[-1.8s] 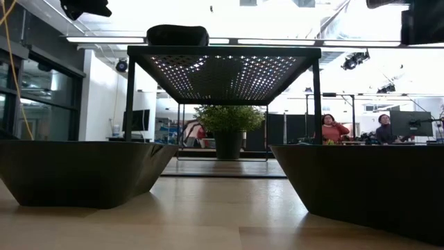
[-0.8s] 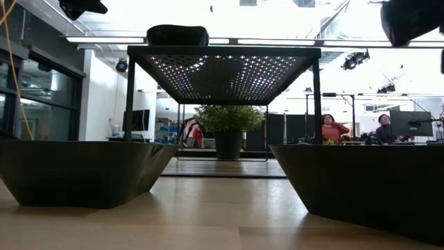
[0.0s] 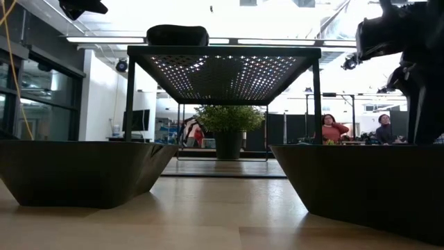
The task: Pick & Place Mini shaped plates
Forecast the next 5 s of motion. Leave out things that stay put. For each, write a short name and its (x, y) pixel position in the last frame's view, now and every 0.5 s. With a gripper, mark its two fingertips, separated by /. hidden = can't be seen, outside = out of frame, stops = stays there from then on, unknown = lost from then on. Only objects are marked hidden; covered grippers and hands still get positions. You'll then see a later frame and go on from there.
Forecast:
robot's right gripper: (421, 145)/(413, 145) outside/(442, 155) outside outside/(438, 167) outside/(440, 173) outside/(443, 179) (441, 161)/(440, 161) outside (400, 15)/(400, 15) outside outside

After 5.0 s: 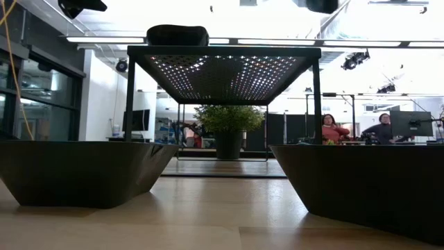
small black shaped plate: hidden (233, 14) (228, 30) (225, 44) (225, 44) (223, 48) hidden hidden hidden hidden hidden
robot's right gripper: outside (248, 15)/(248, 15) (233, 41)/(233, 41) (234, 43)/(234, 43) (235, 43)/(235, 43) (231, 46)/(231, 46) (233, 50)/(233, 50) (235, 56)/(235, 56) (232, 53)/(235, 57) (244, 39)/(250, 46) (290, 28)/(296, 34)

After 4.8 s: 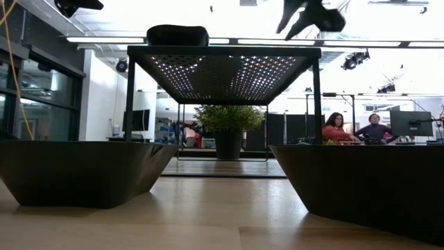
robot's left gripper: (104, 7)/outside (105, 7)/outside (104, 8)/outside (104, 9)/outside (99, 10)/outside (98, 10)/outside (97, 9)/outside (93, 14)/(88, 2) stops
robot's right gripper: (277, 35)/(283, 40) (311, 33)/(316, 39) (394, 43)/(395, 53) outside outside outside outside outside outside outside outside

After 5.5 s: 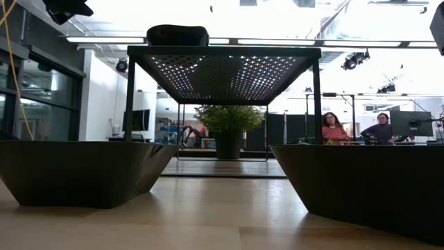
black shaped plate: hidden hidden hidden (437, 91) (423, 53) (369, 23) (305, 1) (242, 8) (211, 42) hidden hidden
robot's left gripper: (93, 13)/(88, 2) (93, 13)/(88, 2) (93, 13)/(88, 2) (92, 13)/(86, 1) (92, 13)/(86, 1) (92, 12)/(87, 0) (98, 10)/outside (103, 10)/outside (106, 5)/outside stops
robot's right gripper: outside outside outside outside outside (421, 4)/(421, 4) outside (257, 3)/(257, 3) (229, 37)/(229, 37) (232, 49)/(232, 49) (225, 59)/(225, 59)

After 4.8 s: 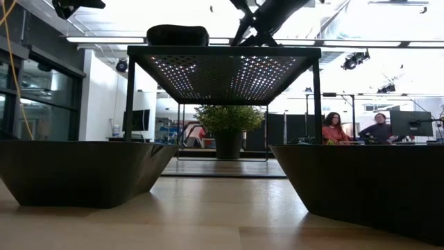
robot's right gripper: (226, 54)/(226, 54) (225, 59)/(225, 59) (224, 59)/(224, 59) (223, 58)/(225, 60) (220, 37)/(223, 42) (250, 4)/(251, 6) outside outside outside outside (423, 103)/(429, 120)

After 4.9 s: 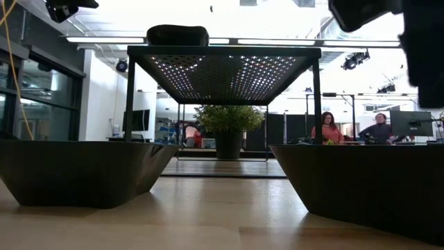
black angular plate: (378, 186) (378, 186) (378, 186) (378, 186) (379, 182) (349, 131) (298, 49) (248, 0) (229, 0) (205, 25) (204, 40)
robot's left gripper: (99, 5)/outside (99, 5)/outside (97, 8)/outside (97, 9)/outside (97, 9)/outside (97, 9)/outside (97, 9)/outside (97, 9)/outside (97, 8)/outside (102, 3)/outside outside
robot's right gripper: (425, 81)/(432, 102) (417, 124)/(425, 137) (422, 135)/(429, 148) (418, 153)/(425, 164) (434, 158)/(435, 159) (422, 59)/(422, 59) outside outside outside (214, 28)/(214, 28) (222, 43)/(222, 43)

